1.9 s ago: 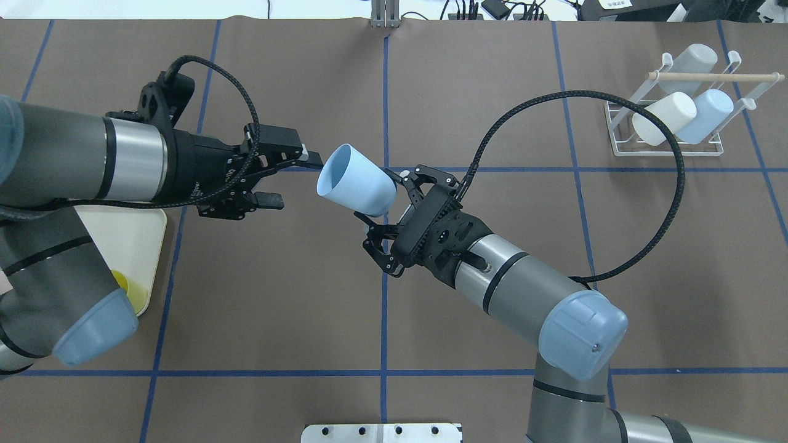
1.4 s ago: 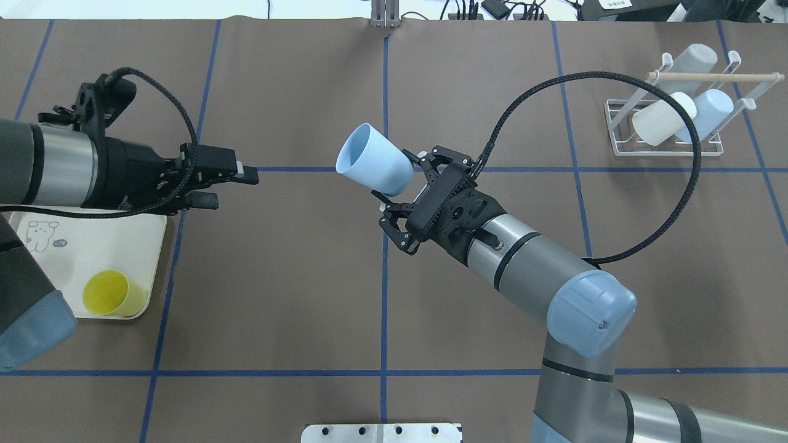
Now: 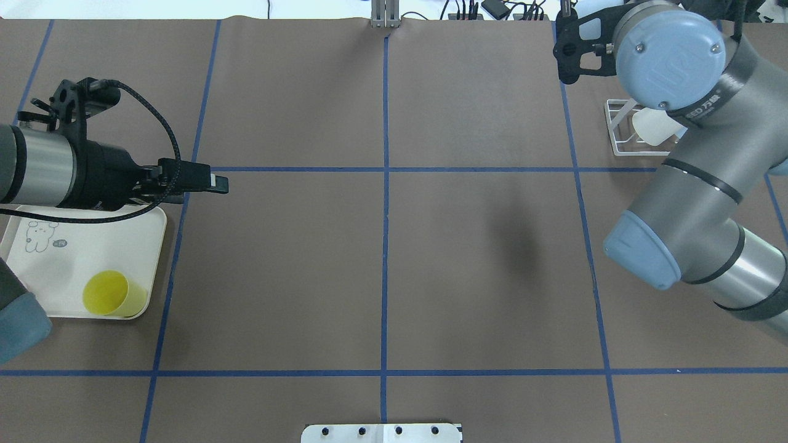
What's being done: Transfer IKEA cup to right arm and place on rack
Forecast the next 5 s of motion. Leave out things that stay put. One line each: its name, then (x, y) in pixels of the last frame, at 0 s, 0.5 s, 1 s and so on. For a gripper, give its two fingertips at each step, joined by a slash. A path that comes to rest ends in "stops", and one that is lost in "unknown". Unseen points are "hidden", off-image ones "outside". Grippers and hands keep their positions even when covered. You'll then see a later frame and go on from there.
light blue cup: (600, 21) (649, 13) (657, 20) hidden hidden hidden hidden hidden (653, 70) stops
robot's left gripper: (185, 195)/(225, 186) (184, 195)/(224, 186) (183, 195)/(224, 186) (184, 195)/(224, 185) (184, 195)/(225, 185) (184, 195)/(225, 185) (185, 196)/(225, 186) (185, 196)/(225, 186) (158, 198)/(199, 191) (35, 187)/(81, 197) outside
robot's right gripper: (632, 38)/outside (693, 9)/outside (699, 16)/outside (699, 30)/(679, 2) (714, 43)/(692, 17) (713, 45)/(691, 19) (715, 47)/(691, 18) (719, 46)/(687, 8) (693, 38)/outside (612, 85)/(625, 30) (527, 126)/(567, 82)

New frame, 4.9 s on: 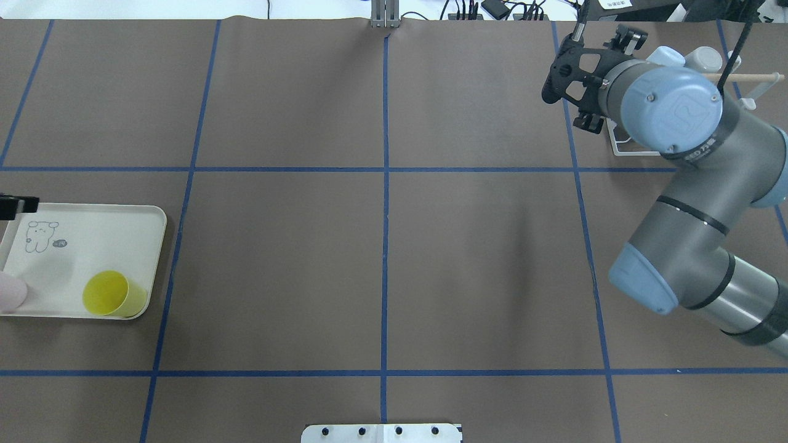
pink cup: (5, 290) (5, 290) (5, 290) (5, 290) (5, 290) (5, 290) (6, 290) (9, 289) (7, 277) (8, 239) (29, 177)
robot's right gripper: (546, 119)/(582, 71) (480, 145)/(526, 107) (470, 154)/(515, 118) (471, 156)/(516, 120) (471, 156)/(516, 120) (471, 157)/(516, 121) (471, 158)/(516, 122) (470, 160)/(514, 124) (468, 161)/(512, 124) (446, 165)/(488, 128) (416, 178)/(453, 136)

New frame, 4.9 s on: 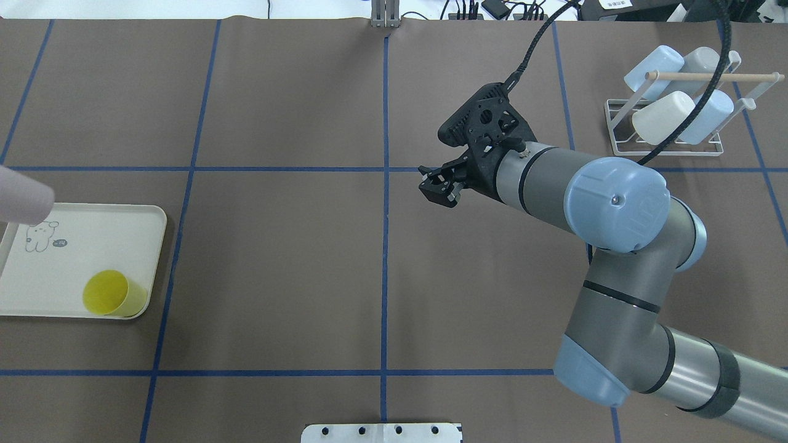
pink cup: (15, 194) (83, 136) (222, 130) (320, 130) (345, 133) (353, 138) (355, 140) (357, 143) (359, 147) (362, 143) (365, 136)
robot's left gripper: outside (68, 134)/(68, 133) (184, 147)/(185, 145) (284, 149)/(284, 147) (304, 150)/(304, 149) (311, 156)/(312, 155) (313, 158)/(314, 156) (318, 163)/(318, 162) (318, 164)/(319, 163) (319, 166)/(323, 159) (298, 182)/(322, 141)
robot's right gripper: (421, 173)/(460, 133) (394, 183)/(430, 137) (375, 176)/(413, 129) (365, 181)/(401, 129) (359, 190)/(394, 136) (356, 190)/(390, 135) (353, 191)/(387, 136) (351, 192)/(386, 137) (350, 189)/(384, 135) (353, 176)/(381, 134) (356, 173)/(382, 132)

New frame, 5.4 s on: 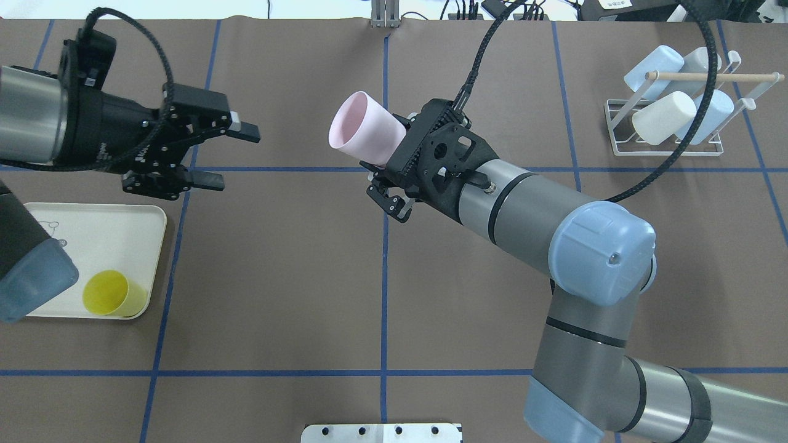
pink cup: (368, 129) (394, 110) (470, 64) (589, 58) (708, 51) (754, 61) (770, 77) (779, 93) (764, 96) stops
robot's left gripper: (232, 181)/(264, 137) (169, 186)/(202, 159) stops
robot's right gripper: (366, 164)/(393, 124) (410, 135)/(438, 95) (502, 99)/(530, 54) (629, 90)/(645, 41) (750, 74)/(747, 28) outside/(781, 30) outside outside outside/(787, 62) outside/(780, 60) outside/(777, 63)

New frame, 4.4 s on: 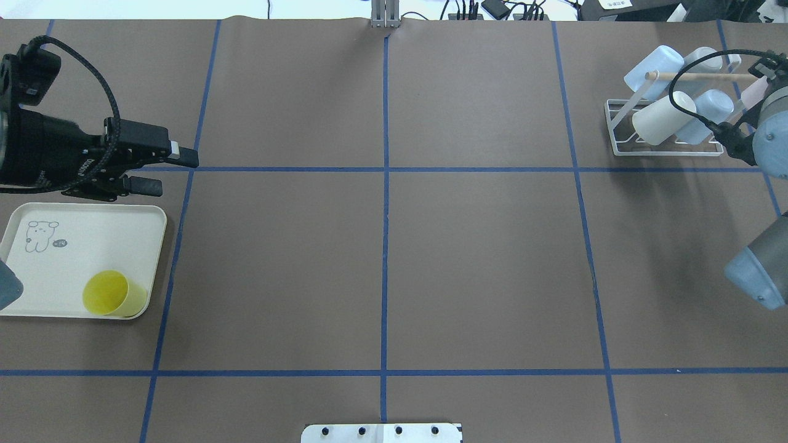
pink cup: (758, 96) (759, 96) (760, 93) (761, 92) (761, 91) (762, 90) (762, 90) hidden hidden (736, 119) hidden
robot's left gripper: (163, 187)/(196, 161) (163, 187)/(197, 161) (163, 187)/(197, 161) (163, 187)/(197, 161) (163, 187)/(197, 161) (164, 187)/(197, 161) (164, 187)/(197, 161) (163, 187)/(196, 161) (157, 189)/(190, 163) (80, 194)/(115, 188) (22, 169)/(63, 178)
robot's right gripper: outside/(780, 60) outside/(777, 63) outside/(774, 66) outside/(772, 68) outside/(767, 69) outside/(762, 69) outside/(760, 69) outside/(748, 62) (768, 76)/(729, 42) (715, 102)/(708, 51) (654, 141)/(684, 91)

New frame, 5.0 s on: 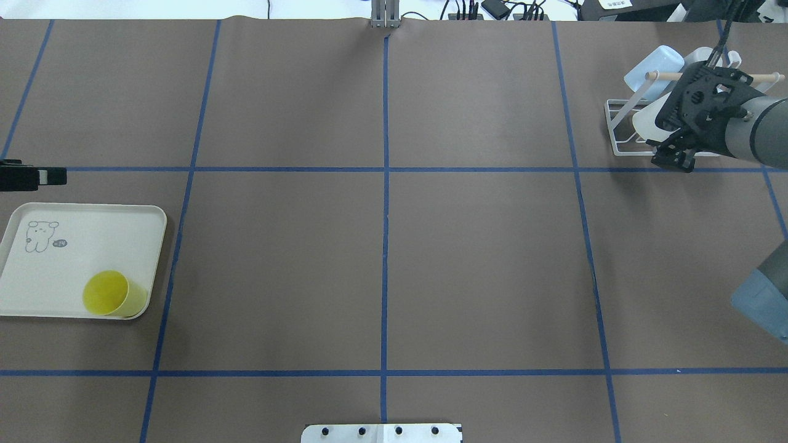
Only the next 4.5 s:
yellow cup: (114, 294) (114, 294) (114, 294) (114, 294) (116, 296) (112, 287) (110, 259) (160, 215) (223, 172) (287, 129)
robot's left gripper: (22, 169)/(64, 178) (40, 203)/(83, 214) (53, 251)/(97, 263) (63, 281)/(106, 291) (86, 289)/(101, 292) (96, 290)/(97, 291) (74, 255)/(75, 255) (147, 208)/(148, 208) (231, 164)/(232, 164) (280, 136)/(280, 134)
robot's right gripper: (652, 141)/(683, 91) (602, 149)/(644, 115) (592, 151)/(634, 120) (590, 153)/(632, 123) (590, 154)/(632, 124) (590, 155)/(631, 125) (582, 154)/(623, 123) (552, 148)/(589, 113) (502, 150)/(541, 115) (421, 171)/(461, 130)

